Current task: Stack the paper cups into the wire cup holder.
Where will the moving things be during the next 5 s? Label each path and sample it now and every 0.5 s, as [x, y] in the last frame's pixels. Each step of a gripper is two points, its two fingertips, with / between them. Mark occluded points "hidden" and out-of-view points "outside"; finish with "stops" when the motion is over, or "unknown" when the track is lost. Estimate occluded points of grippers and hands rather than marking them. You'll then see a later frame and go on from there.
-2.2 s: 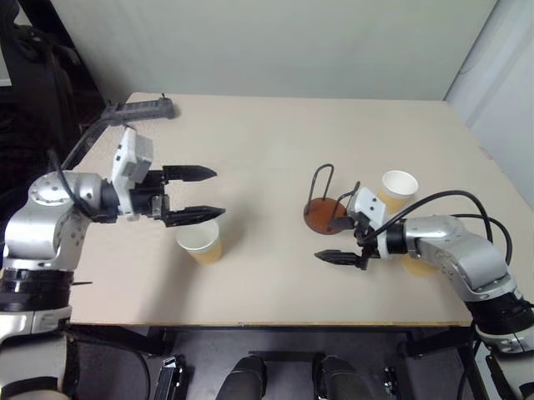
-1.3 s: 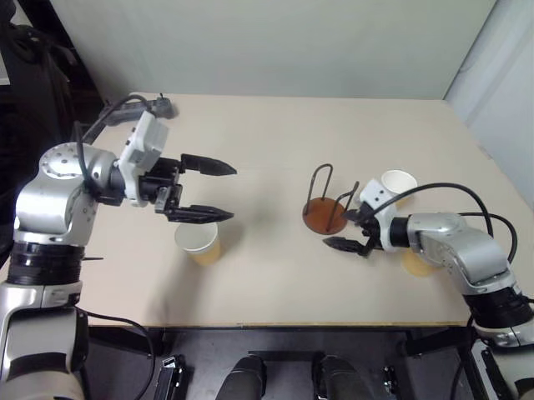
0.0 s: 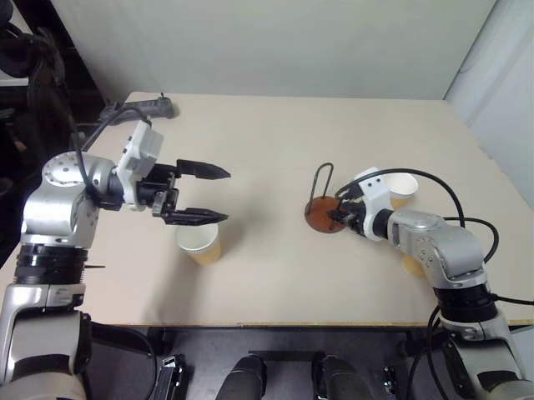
wire cup holder with wooden base: [328, 203] [325, 206] [309, 215] [302, 229] [300, 238] [300, 242] stops
left gripper: [231, 176]/[229, 217] [230, 174]/[228, 215] [230, 173]/[228, 213] [231, 171]/[228, 211] [231, 170]/[229, 211] [232, 170]/[230, 211] [235, 164]/[233, 205] [236, 163]/[234, 204] [237, 163]/[234, 204] [238, 162]/[236, 203] [241, 162]/[238, 204]
right gripper: [333, 209]/[326, 213] [332, 210]/[328, 213] [319, 217]/[314, 221] [313, 230]/[309, 235] [310, 234]/[306, 247] [311, 231]/[301, 260] [327, 226]/[318, 259] [354, 192]/[343, 224] [378, 166]/[367, 199] [389, 165]/[383, 202] [392, 167]/[388, 205]

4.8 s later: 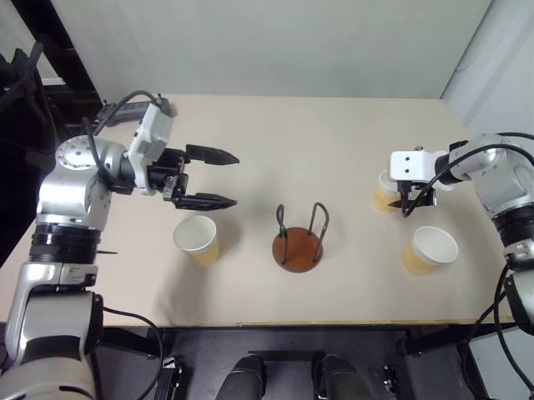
yellow paper cup: [395, 191] [395, 191] [393, 189] [390, 181] [373, 166] [345, 157] [332, 172] [319, 192] [318, 204] [312, 220] [305, 233]
left gripper: [239, 162]/[237, 202] [243, 164]/[240, 206] [246, 166]/[243, 208] [248, 169]/[245, 209] [256, 171]/[252, 211] [268, 171]/[262, 210] [277, 170]/[271, 209] [282, 169]/[276, 208] [283, 168]/[278, 206] [282, 168]/[276, 205] [272, 170]/[266, 207]
right gripper: [392, 167]/[387, 205] [393, 169]/[389, 206] [394, 181]/[391, 211] [394, 187]/[391, 195] [380, 174]/[378, 181] [354, 166]/[353, 175] [342, 184]/[342, 193] [331, 198]/[331, 208] [331, 209]/[331, 219] [318, 206]/[328, 229] [311, 184]/[329, 225]

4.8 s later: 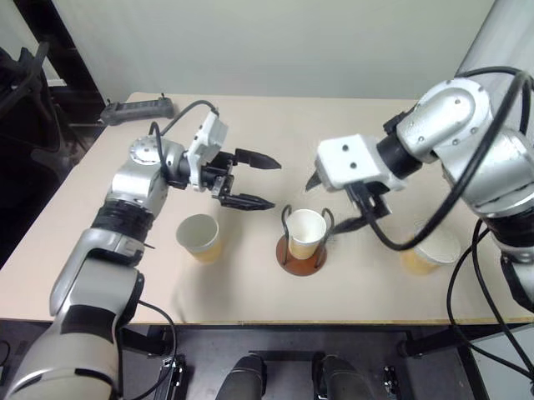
left gripper: [281, 168]/[275, 205] [257, 174]/[252, 210] [222, 177]/[218, 214] [211, 196]/[199, 234] [204, 209]/[183, 249] [196, 222]/[168, 263] [185, 236]/[151, 276] [180, 236]/[146, 274] [182, 237]/[148, 274] [186, 245]/[167, 265] [191, 237]/[186, 244]
right gripper: [305, 190]/[329, 233] [320, 175]/[329, 214] [330, 166]/[329, 202] [334, 168]/[333, 203] [336, 168]/[336, 205] [338, 169]/[339, 206] [337, 172]/[340, 208] [334, 173]/[337, 209] [332, 174]/[336, 210] stops

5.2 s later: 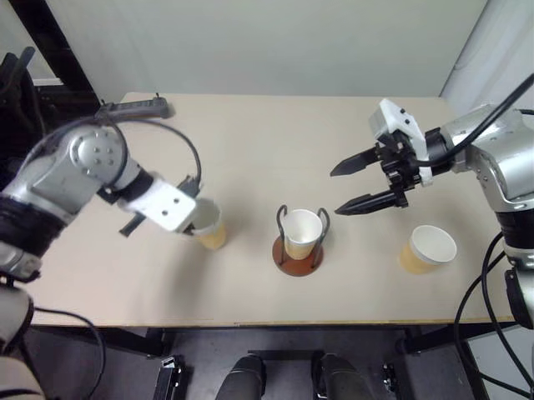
yellow paper cup: [301, 234] [302, 234] [304, 234] [307, 234] [309, 233] [311, 233] [313, 233] [313, 233] [313, 233] [311, 232] [305, 232]
yellow paper cup: [205, 223] [221, 172] [247, 146] [275, 138] [304, 133] [308, 155] [313, 177] [320, 187] [320, 194] [313, 200] [304, 204]
left gripper: [194, 229]/[192, 234] [211, 179]/[211, 185] [237, 153]/[237, 160] [264, 144]/[264, 153] [293, 139]/[293, 148] [297, 157]/[296, 167] [301, 176]/[299, 186] [307, 186]/[305, 196] [307, 193]/[304, 202] [300, 199]/[296, 208] [289, 204]/[284, 212]
right gripper: [330, 174]/[334, 212] [339, 174]/[342, 210] [355, 171]/[359, 207] [366, 166]/[371, 203] [376, 164]/[382, 202] [385, 167]/[391, 205] [394, 169]/[400, 208] [395, 168]/[402, 205] [397, 169]/[404, 207] stops

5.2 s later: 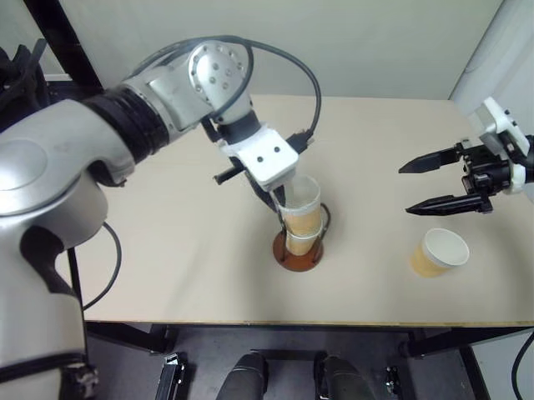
yellow paper cup: [300, 205] [305, 225] stops
yellow paper cup: [440, 252] [442, 253] [442, 253] [442, 253] [441, 252] [440, 252] [440, 252] [440, 252] [440, 252] [436, 249] [418, 218]
left gripper: [285, 206]/[279, 213] [313, 186]/[277, 210] [312, 131]/[292, 173] [304, 123]/[295, 163] [310, 124]/[302, 165] [319, 129]/[309, 170] [325, 133]/[315, 174] [325, 130]/[315, 172] [320, 126]/[312, 167] [314, 125]/[307, 166] [296, 144]/[288, 182]
right gripper: [398, 172]/[406, 210] [401, 173]/[408, 212] [407, 181]/[413, 220] [415, 186]/[420, 224] [434, 196]/[439, 233] [449, 204]/[460, 244] [448, 219]/[462, 262] [443, 234]/[455, 270] [441, 245]/[450, 271] [443, 252]/[443, 265] [426, 224]/[424, 235]

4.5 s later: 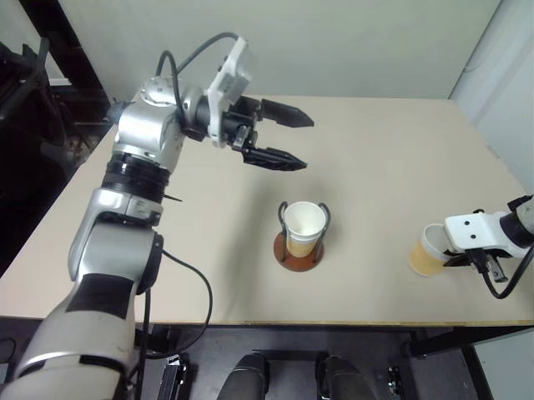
yellow paper cup: [436, 249] [418, 218] [399, 186] [379, 169] [350, 166] [325, 178] [314, 191] [305, 201] [303, 204] [300, 215] [297, 223]
left gripper: [314, 125]/[307, 166] [296, 144]/[288, 182] [278, 163]/[270, 198] [269, 184]/[257, 219] [262, 197]/[250, 232] [261, 199]/[250, 234] [264, 202]/[251, 237] [265, 204]/[252, 239] [264, 203]/[251, 238] [263, 201]/[251, 236] [231, 150]/[234, 177]
right gripper: [443, 252]/[443, 265] [426, 224]/[424, 235] [409, 195]/[406, 206] [391, 176]/[387, 189] [365, 172]/[361, 186] [339, 183]/[337, 198] [327, 196]/[327, 210] [318, 205]/[318, 218] [313, 206]/[315, 221] [308, 191]/[323, 226] [350, 168]/[350, 202]

